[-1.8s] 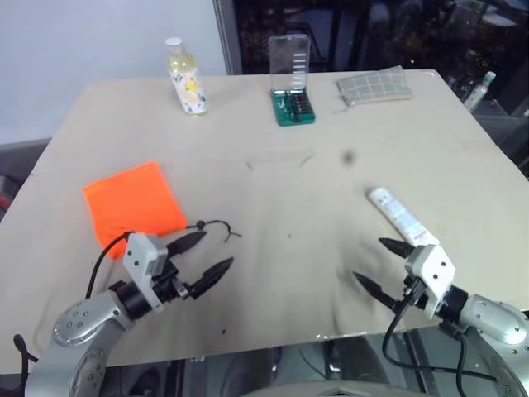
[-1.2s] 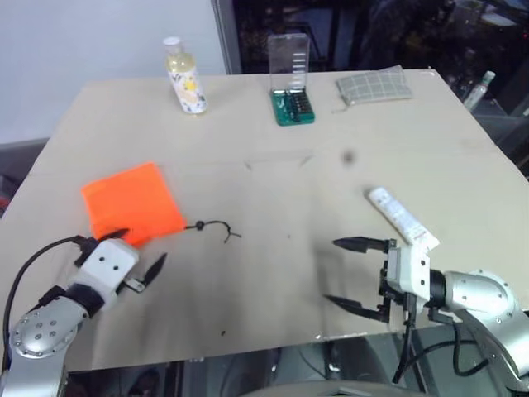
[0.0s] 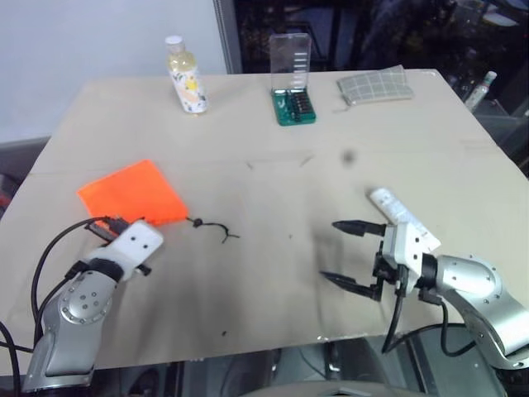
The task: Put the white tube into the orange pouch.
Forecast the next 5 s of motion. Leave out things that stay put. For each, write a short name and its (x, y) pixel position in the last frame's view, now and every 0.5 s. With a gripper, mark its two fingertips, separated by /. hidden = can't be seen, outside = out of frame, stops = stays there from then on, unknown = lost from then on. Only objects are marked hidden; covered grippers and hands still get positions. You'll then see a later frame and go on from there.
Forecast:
orange drawstring pouch: (133, 198) (169, 203) (195, 202) (213, 195) (223, 187) (231, 181) (238, 185) (241, 188) (244, 198) (251, 204) (254, 204)
white tube: (403, 219) (403, 219) (403, 219) (403, 219) (391, 219) (332, 198) (283, 211) (273, 209) (281, 220) (297, 235) (298, 237)
left gripper: (122, 218)/(145, 218) (171, 208)/(181, 210) (205, 191)/(209, 194) (225, 170)/(228, 173) (232, 156)/(235, 160) (241, 151)/(244, 154) (259, 158)/(261, 162) (271, 184)/(273, 189) (281, 196)/(282, 201) (283, 177)/(284, 180) (274, 176)/(275, 179)
right gripper: (331, 223)/(319, 271) (342, 209)/(324, 251) (376, 204)/(351, 236) (417, 208)/(388, 230) (395, 218)/(384, 226) (341, 194)/(327, 207) (294, 205)/(283, 221) (280, 204)/(275, 214) (275, 195)/(272, 205) (314, 193)/(300, 216) (326, 213)/(310, 241)

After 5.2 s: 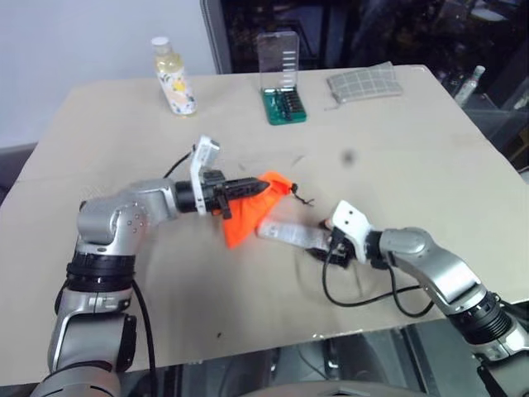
orange drawstring pouch: (253, 206) (255, 194) (273, 201) (281, 199) (286, 194) (293, 180) (304, 166) (305, 177) (311, 177) (316, 186) (319, 201)
white tube: (298, 237) (312, 221) (327, 208) (305, 203) hidden hidden hidden (303, 187) (312, 189) (315, 199) (320, 212)
left gripper: (268, 182)/(269, 185) (274, 156)/(275, 160) (307, 179)/(308, 183) (317, 219)/(318, 224) (322, 223)/(322, 227) (316, 178)/(317, 182) (311, 130)/(313, 132) (312, 124)/(314, 127) (321, 127)/(324, 129) (329, 146)/(332, 148) (340, 170)/(342, 173)
right gripper: (320, 223)/(305, 250) (331, 225)/(322, 237) (341, 214)/(335, 224) (324, 218)/(318, 225) (314, 203)/(309, 212) (329, 193)/(317, 203) (357, 186)/(335, 198) (343, 189)/(323, 204) (341, 206)/(322, 222) (343, 224)/(323, 238) (340, 237)/(320, 248)

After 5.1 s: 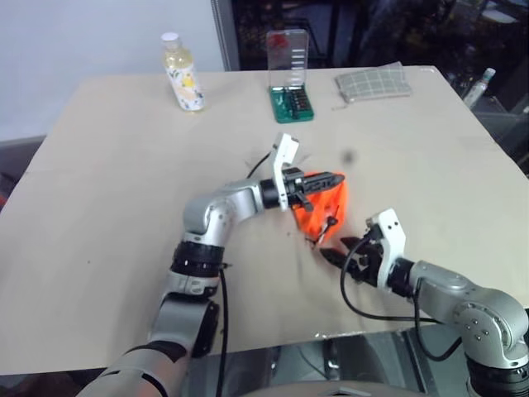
orange drawstring pouch: (320, 204) (322, 202) (326, 199) (326, 197) (326, 196) (328, 195) (329, 194) (328, 193) (327, 193) (330, 199) (334, 204)
white tube: (322, 214) (323, 211) (326, 207) (326, 205) (326, 203) (328, 202) (329, 202) (327, 198) (327, 199) (332, 205) (336, 208)
left gripper: (342, 175)/(345, 178) (347, 168)/(350, 170) (353, 164)/(355, 167) (352, 163)/(355, 165) (352, 160)/(355, 163) (353, 159)/(355, 162) (353, 158)/(355, 160) (353, 157)/(355, 160) (352, 158)/(354, 161) (359, 165)/(360, 178) (382, 177)/(382, 199)
right gripper: (340, 239)/(319, 250) (337, 241)/(317, 250) (322, 235)/(306, 240) (319, 233)/(311, 236) (321, 234)/(316, 237) (323, 233)/(317, 237) (324, 232)/(317, 237) (321, 227)/(317, 230) (331, 216)/(329, 219) (362, 190)/(360, 193) (388, 165)/(385, 169)

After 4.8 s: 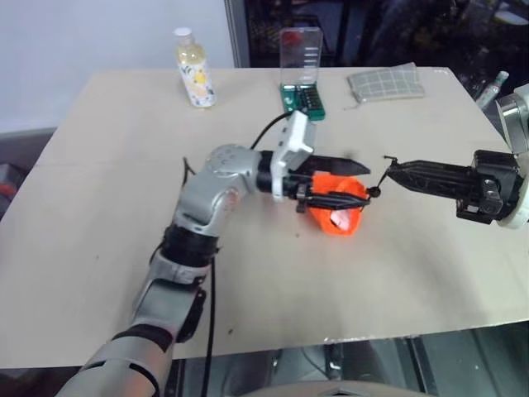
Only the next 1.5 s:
orange drawstring pouch: (335, 203) (333, 205) (333, 171) (333, 187)
left gripper: (371, 172)/(370, 202) (398, 184)/(398, 196) (394, 109)/(398, 119) (339, 156)/(343, 164)
right gripper: (388, 168)/(386, 172) (387, 160)/(384, 165) (438, 0)/(436, 0) (446, 14)/(444, 18)

